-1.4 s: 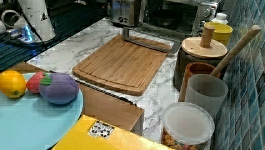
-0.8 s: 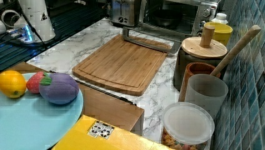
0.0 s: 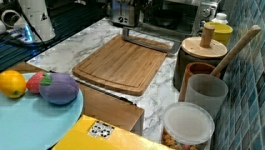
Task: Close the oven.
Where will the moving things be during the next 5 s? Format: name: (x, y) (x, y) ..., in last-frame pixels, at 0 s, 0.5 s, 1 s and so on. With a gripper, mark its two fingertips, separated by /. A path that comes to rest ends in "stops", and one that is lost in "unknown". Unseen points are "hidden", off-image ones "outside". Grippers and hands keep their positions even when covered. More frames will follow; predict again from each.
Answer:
toaster oven glass door: (157, 36) (157, 36) (157, 36) (157, 36) (157, 36) (157, 36) (157, 36) (157, 35) (160, 30) (164, 24) (168, 19)
robot gripper: (146, 15)/(151, 15) (141, 24)/(147, 24) (137, 32)/(144, 31) (136, 38)/(143, 37) (136, 42)/(143, 40) (138, 42)/(144, 40) (139, 41)/(145, 39) (140, 40)/(146, 38) outside outside outside

